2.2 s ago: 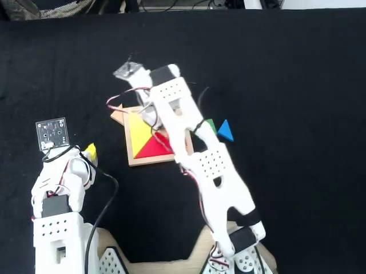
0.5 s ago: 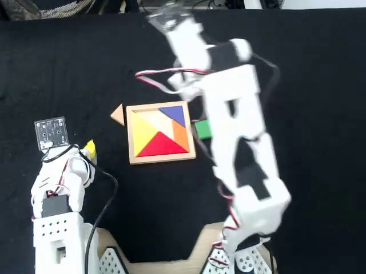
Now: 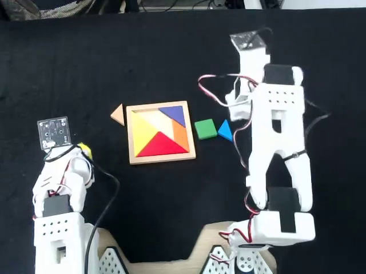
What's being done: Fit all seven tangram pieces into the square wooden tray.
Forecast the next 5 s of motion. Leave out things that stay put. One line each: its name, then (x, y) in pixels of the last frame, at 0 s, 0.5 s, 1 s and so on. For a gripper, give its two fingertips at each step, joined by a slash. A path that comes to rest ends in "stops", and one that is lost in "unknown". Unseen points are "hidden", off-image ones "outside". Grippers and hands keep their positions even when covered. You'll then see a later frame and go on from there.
small tan triangle: (118, 115) (118, 115) (118, 115) (118, 115) (118, 115) (117, 116) (115, 116) (115, 116) (114, 116) (127, 115) (156, 120)
left gripper: (82, 143)/(77, 144) (98, 126)/(85, 126) (116, 97)/(96, 104) (124, 104)/(104, 116) (125, 107)/(104, 118) (123, 111)/(104, 120) (120, 112)/(105, 119) (120, 112)/(105, 120) (120, 112)/(105, 121) (133, 111)/(118, 119) (161, 116)/(147, 123)
right gripper: (242, 112)/(250, 112) (227, 130)/(234, 130) (225, 135)/(232, 134) (225, 135)/(232, 134) (225, 135)/(232, 134) (225, 135)/(232, 134) (225, 135)/(232, 134) (225, 135)/(232, 134) (225, 135)/(232, 134) (234, 133)/(241, 133) (248, 131)/(254, 131)

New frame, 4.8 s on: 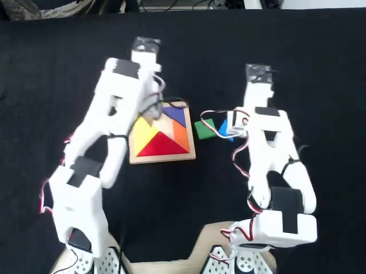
large yellow triangle: (142, 133) (142, 133) (142, 133) (142, 133) (143, 133) (145, 134) (147, 138) stops
large red triangle: (161, 146) (161, 146) (161, 146) (161, 146) (162, 146) (162, 148) (165, 152) stops
small tan triangle: (149, 116) (166, 127) (168, 130) (168, 130) (168, 130) (169, 131) (172, 135) stops
left gripper: (154, 111)/(140, 119) (173, 123)/(158, 130) (177, 120)/(157, 130) (150, 102)/(129, 114) (159, 116)/(146, 123) (166, 126)/(159, 130) (162, 119)/(154, 124) (156, 108)/(133, 122) (120, 109)/(97, 120) (99, 116)/(91, 122) (100, 115)/(95, 119)
right gripper: (246, 131)/(253, 131) (249, 131)/(256, 131) (249, 131)/(256, 131) (249, 131)/(256, 131) (249, 131)/(256, 131) (249, 131)/(256, 131) (249, 131)/(256, 131) (242, 127)/(250, 124) (217, 133)/(222, 119) (213, 136)/(214, 116) (210, 135)/(211, 113)

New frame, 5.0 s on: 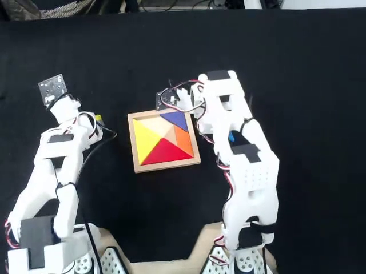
green square: hidden (209, 120) (199, 116) (179, 114) (165, 120) (160, 125) stops
right gripper: (210, 135)/(211, 113) (212, 129)/(211, 111) (203, 124)/(200, 107) (181, 121)/(182, 106) (163, 126)/(173, 114) (156, 130)/(169, 119) (156, 131)/(170, 119) (154, 128)/(170, 118) (161, 120)/(172, 112) (158, 124)/(167, 117) (157, 125)/(164, 120)

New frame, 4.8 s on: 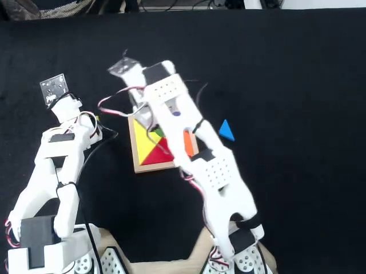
left gripper: (98, 116)/(95, 119) (98, 116)/(95, 119) (97, 115)/(94, 118) (97, 115)/(94, 118) (97, 115)/(94, 118) (102, 115)/(98, 118) (105, 112)/(99, 118) stops
right gripper: (157, 126)/(164, 120) (158, 124)/(164, 119) (158, 122)/(164, 118) (173, 103)/(180, 99) (209, 95)/(217, 91) (237, 134)/(249, 125) (225, 136)/(237, 124) (221, 136)/(234, 126) (219, 137)/(231, 127) (219, 138)/(230, 129) (217, 131)/(227, 123)

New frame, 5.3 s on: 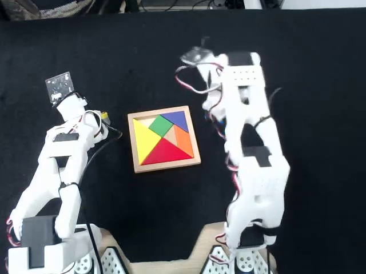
small blue triangle: (216, 118) (173, 129) (147, 135) (147, 135) hidden hidden hidden hidden (146, 119) stops
left gripper: (106, 112)/(100, 118) (92, 112)/(88, 117) (83, 112)/(80, 116) (75, 112)/(73, 117) (67, 113)/(64, 117) (67, 112)/(65, 117) (70, 112)/(67, 117) (71, 112)/(68, 116) (71, 112)/(68, 116) (77, 112)/(73, 117) (91, 114)/(87, 118)
right gripper: (213, 122)/(223, 114) (182, 123)/(187, 113) (159, 129)/(161, 117) (151, 140)/(151, 125) (147, 142)/(147, 127) (145, 136)/(146, 125) (146, 130)/(147, 119) (145, 122)/(148, 111) (149, 116)/(153, 106) (164, 118)/(169, 110) (188, 125)/(193, 118)

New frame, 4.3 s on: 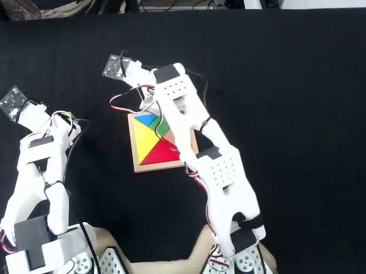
square wooden tray: (164, 139) (164, 139) (164, 139) (160, 140) (155, 143) (155, 143) (157, 143) (163, 144) (167, 144) stops
large yellow triangle: (145, 140) (145, 140) (145, 140) (142, 140) (138, 138) (138, 138) (140, 139) (145, 142) (148, 143) stops
large red triangle: (165, 153) (165, 153) (165, 153) (160, 155) (152, 157) (152, 157) (155, 157) (162, 158) (166, 159) stops
orange parallelogram: hidden hidden hidden (180, 145) (174, 151) (174, 151) (176, 150) (183, 149) (186, 148) stops
purple triangle: (177, 119) (177, 119) (177, 119) (177, 122) (176, 127) (176, 127) (178, 127) (181, 126) stops
small tan triangle: (171, 135) (171, 135) (171, 135) (168, 138) (164, 143) (164, 143) (166, 143) (171, 142) (174, 142) stops
left gripper: (71, 112)/(68, 116) (85, 113)/(81, 118) (100, 115)/(95, 119) (109, 116)/(104, 120) (111, 119)/(105, 123) (111, 128)/(105, 131) (110, 137)/(105, 139) (115, 143)/(109, 145) (109, 108)/(100, 113) (63, 107)/(54, 111) (41, 125)/(34, 127)
right gripper: (155, 115)/(160, 107) (178, 122)/(184, 114) (202, 129)/(208, 122) (205, 141)/(211, 135) (190, 150)/(196, 145) (195, 139)/(201, 134) (201, 131)/(207, 126) (206, 126)/(213, 122) (226, 110)/(237, 105) (259, 124)/(269, 121) (268, 138)/(276, 138)

